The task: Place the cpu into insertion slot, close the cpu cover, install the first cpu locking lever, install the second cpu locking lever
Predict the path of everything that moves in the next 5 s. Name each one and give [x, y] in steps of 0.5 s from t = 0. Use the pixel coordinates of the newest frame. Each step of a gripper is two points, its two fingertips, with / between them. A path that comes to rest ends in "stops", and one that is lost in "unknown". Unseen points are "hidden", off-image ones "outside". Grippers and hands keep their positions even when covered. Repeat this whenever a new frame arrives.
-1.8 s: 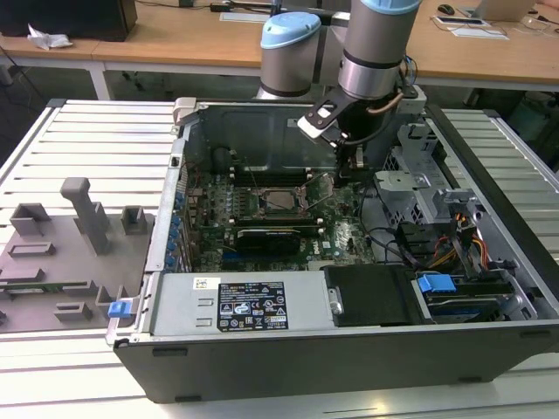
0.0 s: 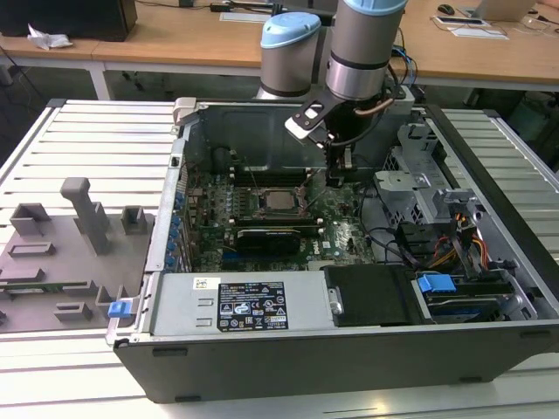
metal CPU socket cover: [314, 189] [312, 188] [308, 187] [302, 186] [290, 194] [282, 200] stops
gripper: [331, 185]/[331, 185] [328, 185]/[328, 185] [322, 185]/[322, 185] [313, 186]/[313, 186] [307, 187]/[307, 187] [294, 190]/[294, 190] [276, 196]/[276, 196] stops

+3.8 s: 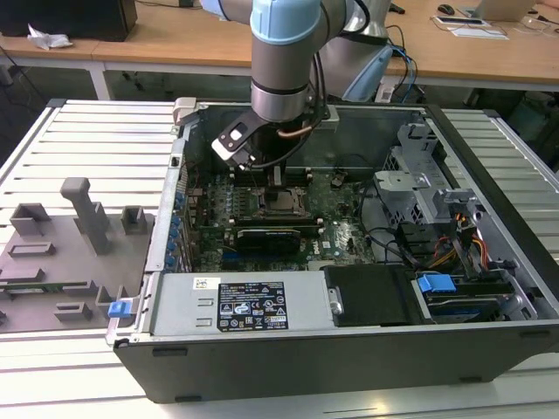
gripper: [270, 199]/[270, 199] [270, 200]/[270, 200] [271, 198]/[271, 198] [278, 198]/[278, 197] [281, 198]/[281, 197] [281, 197]/[281, 197] [281, 195]/[281, 195] [281, 193]/[281, 192] [282, 189]/[282, 189] [283, 182]/[283, 182] [283, 175]/[283, 175]

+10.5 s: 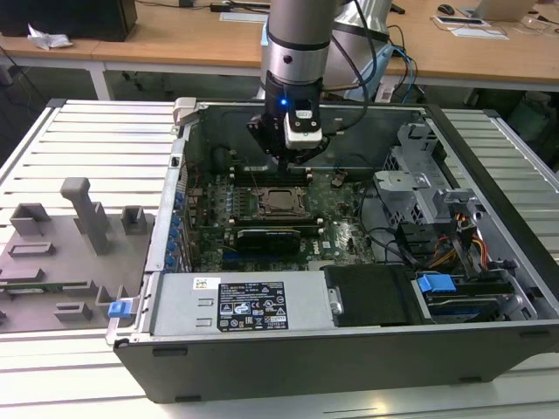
gripper: [283, 177]/[282, 177] [282, 177]/[282, 177] [282, 177]/[282, 177] [282, 177]/[281, 177] [281, 177]/[281, 177] [272, 177]/[272, 177] [256, 177]/[255, 177] [246, 177]/[245, 177] [241, 175]/[240, 175] [239, 172]/[238, 172] [239, 168]/[238, 168]

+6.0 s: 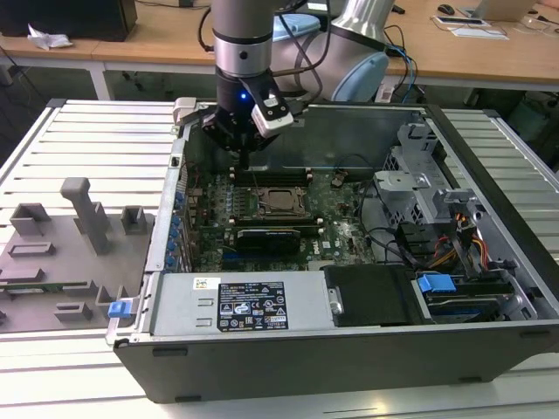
thin metal CPU locking lever: [254, 178] [255, 177] [255, 177] [256, 177] [257, 177] [257, 177] [258, 177] [263, 178] [267, 179] [271, 180] [275, 182]
gripper: [243, 167]/[242, 167] [244, 167]/[244, 167] [246, 167]/[245, 167] [247, 167]/[246, 167] [248, 167]/[248, 167] [250, 167]/[250, 167] [251, 167]/[251, 167] [253, 167]/[253, 167] stops

